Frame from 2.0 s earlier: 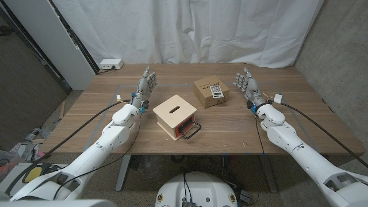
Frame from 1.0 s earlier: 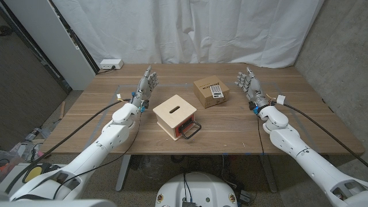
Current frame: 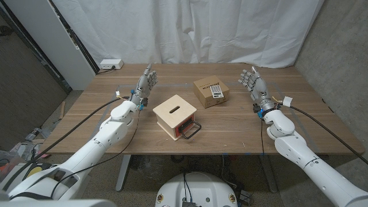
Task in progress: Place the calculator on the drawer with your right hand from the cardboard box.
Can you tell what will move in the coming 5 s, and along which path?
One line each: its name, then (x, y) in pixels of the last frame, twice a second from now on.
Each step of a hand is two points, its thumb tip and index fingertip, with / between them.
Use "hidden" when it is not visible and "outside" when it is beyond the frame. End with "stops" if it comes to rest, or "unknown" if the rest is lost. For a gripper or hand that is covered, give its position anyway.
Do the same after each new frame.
right robot hand: (252, 66)/(243, 71) (253, 67)/(243, 70) (253, 68)/(243, 72) (253, 72)/(244, 74) (249, 75)/(243, 77) (244, 77)/(241, 81) (241, 79)/(239, 83) (238, 81)/(237, 85) (237, 82)/(235, 87) (235, 84)/(233, 91) (236, 86)/(234, 94)

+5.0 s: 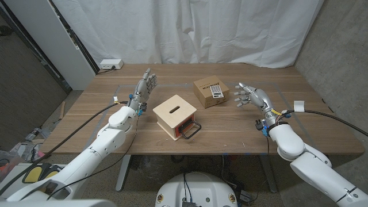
left robot hand: (149, 68)/(155, 74) (148, 68)/(154, 75) (148, 68)/(154, 75) (148, 69)/(154, 75) (148, 69)/(154, 76) (147, 69)/(152, 76) (145, 70)/(151, 76) (144, 70)/(150, 77) stops
right robot hand: (236, 86)/(234, 94) (238, 85)/(235, 91) (237, 88)/(234, 95) (235, 91)/(232, 100) (233, 93)/(231, 102) (231, 93)/(228, 102) (228, 93)/(225, 102) (225, 93)/(222, 101) (222, 93)/(219, 101) stops

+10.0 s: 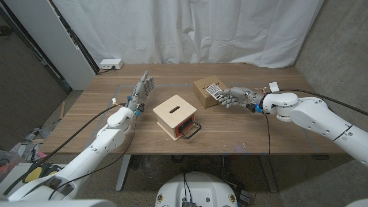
white calculator: (215, 91) (213, 94) (212, 97) (209, 98) (207, 99) (205, 100) (202, 102) (200, 105) (198, 107) (197, 109) (194, 111)
left robot hand: (147, 71)/(153, 78) (147, 68)/(152, 75) (144, 68)/(149, 74) (144, 66)/(150, 72) (145, 65)/(151, 71) stops
right robot hand: (219, 93)/(216, 97) (217, 96)/(215, 100) (216, 98)/(214, 102) (213, 99)/(212, 104) (211, 100)/(211, 104) (209, 101)/(209, 105) (207, 103)/(207, 108) (204, 105)/(204, 110) (202, 108)/(202, 112) (201, 110)/(201, 114) (198, 111)/(199, 116)

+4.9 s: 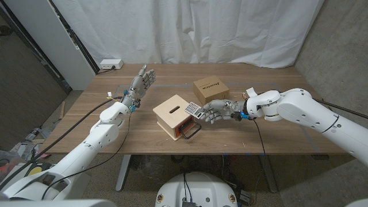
right robot hand: (199, 111)/(199, 116) (197, 112)/(197, 117) (194, 112)/(195, 117) (193, 112)/(193, 117) (192, 110)/(192, 115) (192, 109)/(192, 115) stops

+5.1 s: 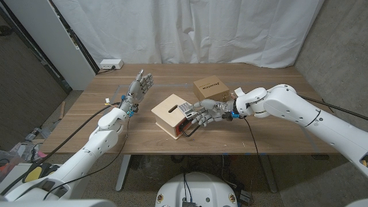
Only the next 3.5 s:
right robot hand: (190, 107)/(190, 116) (192, 106)/(192, 117) (195, 106)/(195, 118) (202, 103)/(200, 115) (208, 99)/(206, 110) (216, 94)/(212, 105) (220, 88)/(214, 97) (223, 79)/(216, 86)

